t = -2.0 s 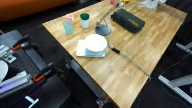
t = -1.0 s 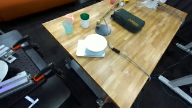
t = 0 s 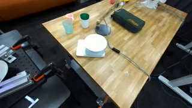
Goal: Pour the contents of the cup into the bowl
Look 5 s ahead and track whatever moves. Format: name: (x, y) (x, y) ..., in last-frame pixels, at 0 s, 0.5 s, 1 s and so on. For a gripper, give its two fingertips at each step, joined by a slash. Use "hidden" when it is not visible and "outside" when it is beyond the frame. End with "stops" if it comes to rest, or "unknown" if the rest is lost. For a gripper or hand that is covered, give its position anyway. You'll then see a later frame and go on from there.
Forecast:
gripper: outside outside outside outside (65, 7)/(51, 1) (63, 12)/(49, 7) (63, 12)/(49, 7) (64, 19)/(51, 15) (67, 23)/(55, 19) (67, 22)/(55, 18) (68, 23)/(57, 19)

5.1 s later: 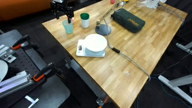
gripper: (70, 22)/(59, 19) (73, 24)/(63, 20) (74, 24)/(64, 21) (74, 24)/(64, 21) (75, 25)/(65, 21) (75, 23)/(65, 19) (74, 22)/(64, 18) (71, 24)/(61, 20) (75, 24)/(64, 20) (73, 28)/(63, 24) (72, 28)/(63, 25)

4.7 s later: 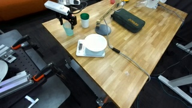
translucent teal plastic cup: (69, 29) (69, 29) (68, 29) (63, 27) (60, 21) (65, 17) (67, 17) (76, 13) (86, 9) (86, 9) (92, 11)
gripper: (72, 28)/(62, 25) (72, 28)/(64, 25) (73, 29)/(65, 26) (67, 28)/(58, 24) (64, 21)/(55, 17) (71, 16)/(63, 11) (71, 17)/(64, 11) (78, 13)/(70, 7) (91, 9)/(84, 3) (91, 9)/(84, 3) (97, 11)/(90, 3)

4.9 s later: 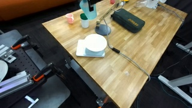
translucent teal plastic cup: (88, 9) (102, 14) (115, 18) (114, 19) (112, 22) (111, 22) (113, 21) (117, 16) (117, 17) (118, 16) (126, 7)
gripper: (93, 10)/(87, 2) (108, 15)/(103, 8) (119, 19)/(113, 12) (118, 20)/(112, 14) (115, 22)/(110, 17) (115, 22)/(109, 17) (115, 22)/(109, 17) (121, 16)/(115, 11) (119, 18)/(112, 14) (121, 17)/(114, 12) (128, 5)/(118, 4)

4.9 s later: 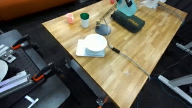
translucent teal plastic cup: (127, 7) (121, 10) (116, 14) (110, 18) (111, 20) (109, 23) (109, 23) (107, 27) stops
gripper: (130, 5)/(120, 3) (118, 11)/(110, 9) (118, 13)/(110, 11) (112, 16)/(104, 17) (114, 18)/(106, 20) (108, 24)/(101, 26) (110, 20)/(104, 23) (107, 25)/(101, 28) stops

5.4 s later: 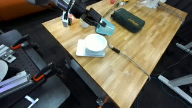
translucent teal plastic cup: (105, 27) (102, 30) (102, 29) (101, 28) (102, 29) (102, 30) (104, 30) (105, 29) (105, 28) (105, 27) (106, 26)
gripper: (105, 26)/(100, 28) (102, 29)/(97, 29) (101, 27)/(96, 28) (98, 26)/(94, 28) (100, 28)/(96, 31) (101, 29)/(98, 32) (102, 28)/(99, 31) (103, 27)/(99, 31) (104, 26)/(100, 30) (105, 24)/(102, 29) (106, 23)/(102, 28)

